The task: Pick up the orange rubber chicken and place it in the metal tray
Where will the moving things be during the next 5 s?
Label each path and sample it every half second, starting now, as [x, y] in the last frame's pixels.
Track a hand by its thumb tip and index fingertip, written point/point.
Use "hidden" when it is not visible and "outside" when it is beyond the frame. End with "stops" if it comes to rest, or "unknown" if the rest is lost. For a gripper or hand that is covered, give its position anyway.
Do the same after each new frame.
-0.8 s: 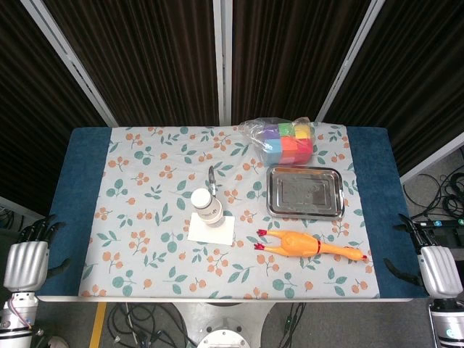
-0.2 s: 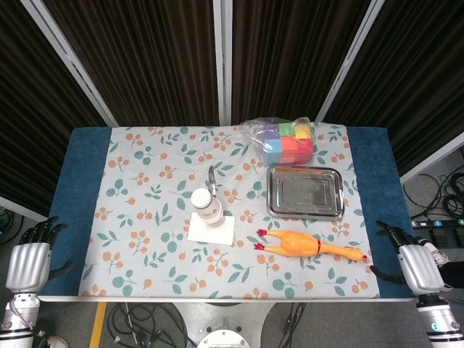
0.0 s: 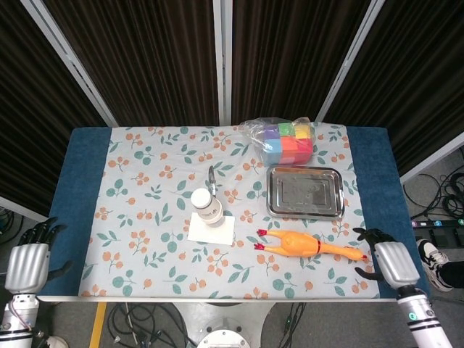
orange rubber chicken: [305, 245] [305, 245] [304, 244] [298, 235] [249, 234] [204, 237] [175, 223] [164, 219] [160, 217] stops
left robot hand: [72, 262]/[66, 226] [69, 263]/[63, 228] [69, 263]/[63, 228] [79, 254]/[72, 216] [101, 234]/[97, 188] [125, 237]/[133, 191] [143, 240]/[157, 199] [147, 244]/[162, 202] [151, 238]/[166, 203] [154, 232]/[163, 206] [154, 228]/[157, 206]
right robot hand: [355, 268]/[357, 239] [333, 257]/[334, 238] [323, 252]/[321, 239] [320, 241]/[315, 229] [279, 233]/[267, 221] [230, 231]/[215, 221] [195, 217]/[181, 207] [183, 211]/[167, 202] [179, 210]/[165, 202] [175, 214]/[162, 207] [175, 220]/[161, 213]

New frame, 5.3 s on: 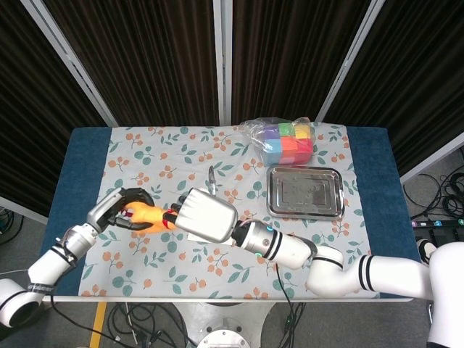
orange rubber chicken: [157, 219] [159, 221] [160, 221] [175, 211] [200, 198] [272, 178] [303, 185] [297, 187] [292, 186] [286, 184] [286, 184]
left robot hand: [152, 225]/[154, 205] [154, 230]/[156, 206] [155, 228]/[156, 207] [148, 227]/[148, 198] [136, 230]/[135, 183] [122, 229]/[119, 181] [117, 229]/[113, 182] [117, 231]/[113, 184] [115, 231]/[110, 185] [98, 231]/[92, 185] [77, 233]/[70, 188]
right robot hand: [176, 222]/[163, 216] [178, 219]/[164, 211] [180, 224]/[168, 218] [201, 218]/[191, 210] [234, 204]/[227, 193] [300, 191]/[300, 180] [324, 198]/[325, 189] [317, 200]/[318, 187] [315, 204]/[318, 174] [334, 214]/[339, 175] [355, 223]/[358, 191]

